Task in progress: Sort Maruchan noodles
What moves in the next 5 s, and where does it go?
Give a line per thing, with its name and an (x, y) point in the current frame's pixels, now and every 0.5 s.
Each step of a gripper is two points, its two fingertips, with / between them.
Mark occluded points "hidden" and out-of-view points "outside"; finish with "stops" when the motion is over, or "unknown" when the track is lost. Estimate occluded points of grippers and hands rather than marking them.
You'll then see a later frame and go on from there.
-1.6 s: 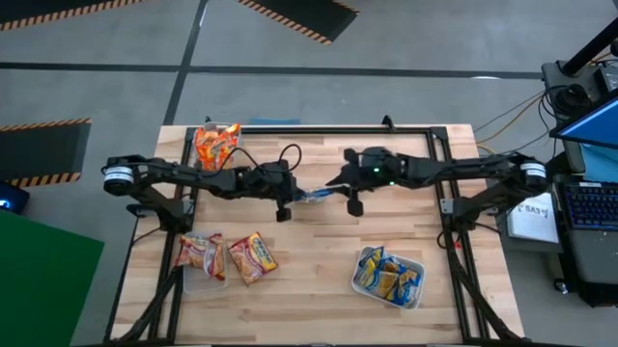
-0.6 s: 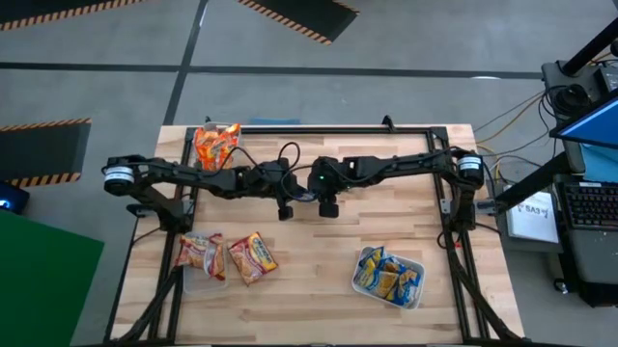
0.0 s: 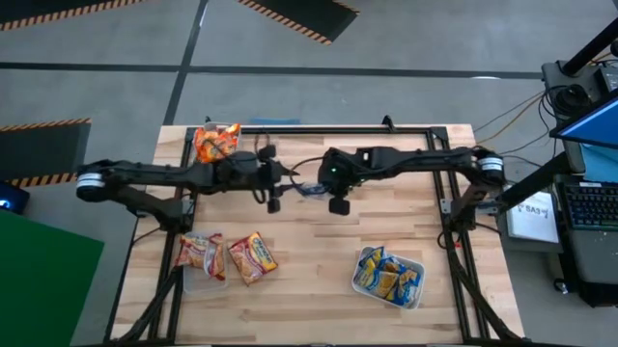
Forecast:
blue noodle packet: (316, 190) (351, 234) (368, 275) (369, 277) (372, 277) (373, 277) (373, 279) stops
red and yellow noodle packet: (253, 257) (253, 257) (253, 257) (253, 257) (253, 257) (253, 257) (253, 257) (253, 257) (256, 254) (259, 249) (263, 245)
robot's left gripper: (300, 177)/(301, 184) (290, 170)/(291, 181) (290, 172)/(292, 183) (292, 188)/(293, 198) (293, 193)/(293, 204) (292, 192)/(292, 204) (287, 190)/(287, 202) (286, 191)/(286, 202) (285, 208)/(285, 218) (252, 238)/(255, 247) (265, 227)/(268, 236)
robot's right gripper: (325, 190)/(325, 190) (364, 223)/(364, 223) (381, 283)/(381, 283) (386, 286)/(386, 286) (385, 284)/(387, 280) (383, 270)/(386, 265) (373, 275)/(373, 275) (374, 282)/(374, 282) (372, 270)/(372, 270) (360, 247)/(360, 247) (357, 247)/(357, 247)

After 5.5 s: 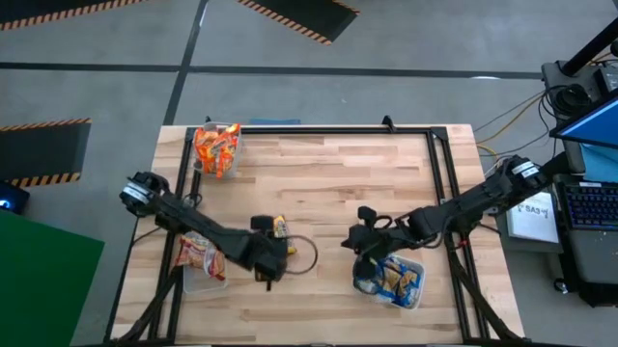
red and yellow noodle packet: (274, 238) (274, 235) (280, 225) (280, 225) (280, 225) (280, 225) (280, 225) (280, 225) (280, 225) (280, 228) (278, 232)
robot's left gripper: (275, 239)/(276, 249) (267, 251)/(267, 261) (276, 234)/(276, 243) (270, 227)/(271, 236) (271, 220)/(273, 229) (271, 222)/(274, 230) (272, 223)/(275, 231) (273, 223)/(276, 231) (275, 224)/(277, 232) (277, 215)/(279, 225) (270, 205)/(275, 219)
robot's right gripper: (342, 245)/(342, 245) (330, 228)/(330, 228) (324, 217)/(326, 212) (313, 212)/(320, 201) (297, 215)/(305, 204) (292, 219)/(300, 209) (287, 221)/(294, 210) (281, 221)/(286, 212) (283, 217)/(284, 216) (283, 221)/(283, 220) (281, 222)/(281, 221)

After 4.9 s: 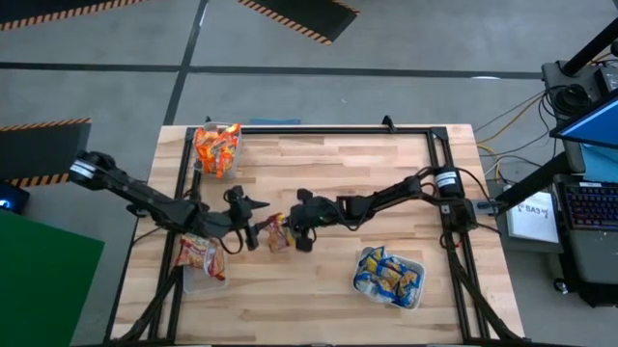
red and yellow noodle packet: (278, 232) (279, 233) (279, 233) (281, 232) (278, 231) (251, 222) (212, 254) (182, 261) (194, 271) (199, 274) (200, 275)
robot's left gripper: (270, 205)/(274, 218) (273, 216)/(276, 231) (276, 217)/(280, 230) (279, 224)/(279, 225) (281, 226)/(281, 226) (247, 216)/(247, 217) (215, 241)/(215, 241) (184, 245)/(184, 245) (197, 258)/(198, 258) (205, 269)/(206, 270) (205, 266)/(209, 271)
robot's right gripper: (281, 222)/(281, 221) (282, 223)/(282, 222) (282, 225)/(282, 224) (286, 227)/(286, 219) (309, 219)/(310, 204) (325, 214)/(326, 200) stops

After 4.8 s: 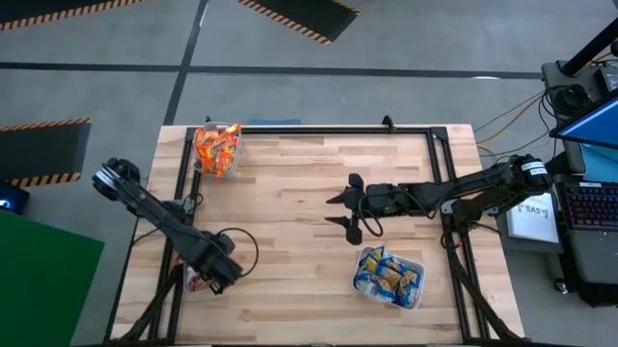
robot's left gripper: (205, 268)/(207, 271) (221, 253)/(223, 263) (246, 225)/(246, 226) (229, 196)/(229, 196) (234, 186)/(234, 186) (237, 191)/(237, 191) stops
robot's right gripper: (325, 217)/(326, 203) (332, 225)/(331, 211) (364, 217)/(363, 202) (387, 207)/(387, 192) (396, 191)/(398, 177) stops

